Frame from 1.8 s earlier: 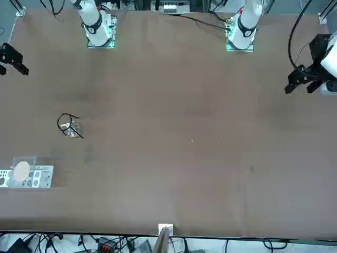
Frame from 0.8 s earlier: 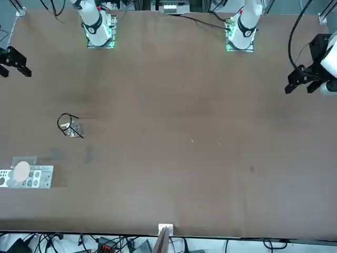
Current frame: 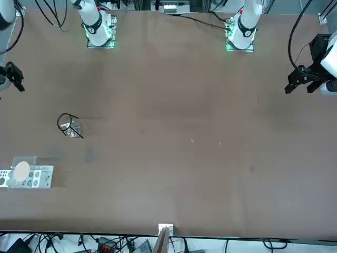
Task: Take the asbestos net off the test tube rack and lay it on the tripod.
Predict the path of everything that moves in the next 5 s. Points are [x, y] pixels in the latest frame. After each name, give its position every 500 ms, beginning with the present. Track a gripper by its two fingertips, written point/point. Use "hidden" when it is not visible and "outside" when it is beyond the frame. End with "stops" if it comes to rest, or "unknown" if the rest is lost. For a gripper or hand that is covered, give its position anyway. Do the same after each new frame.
left gripper: [23, 91]/[0, 99] [17, 106]/[0, 116] [18, 116]/[1, 129] [23, 129]/[8, 139] [21, 137]/[7, 148] [21, 144]/[8, 155] [23, 149]/[11, 159] [24, 154]/[13, 163] [26, 157]/[17, 165] [24, 159]/[19, 165] [20, 162]/[17, 165]

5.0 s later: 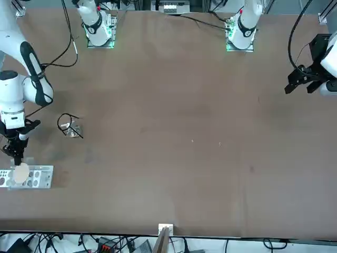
wire gauze net with white disc: [21, 173] [14, 173] [1, 172] hidden hidden hidden hidden [21, 144] [35, 136] [49, 128] [60, 121]
left gripper: [20, 162]/[17, 165] [8, 164]/[6, 167] outside outside outside outside outside [22, 138]/[21, 139] [38, 130]/[37, 130] [53, 122]/[52, 122] [66, 116]/[64, 115]

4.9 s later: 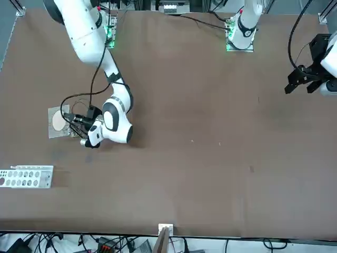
left gripper: [65, 116]/[64, 115] [68, 116]/[67, 115] [70, 117]/[69, 115] [71, 117]/[69, 115] [71, 116]/[69, 115] [70, 116]/[69, 115] [70, 116]/[69, 115] [70, 117]/[69, 114] [70, 118]/[68, 113] [72, 120]/[69, 113] [65, 120]/[61, 113]

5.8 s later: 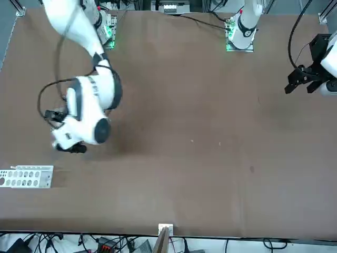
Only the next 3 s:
left gripper: [50, 119]/[45, 113] [53, 121]/[52, 116] [34, 116]/[30, 108] [32, 101]/[23, 93] [39, 78]/[18, 79] [41, 68]/[17, 71] [40, 71]/[16, 72]

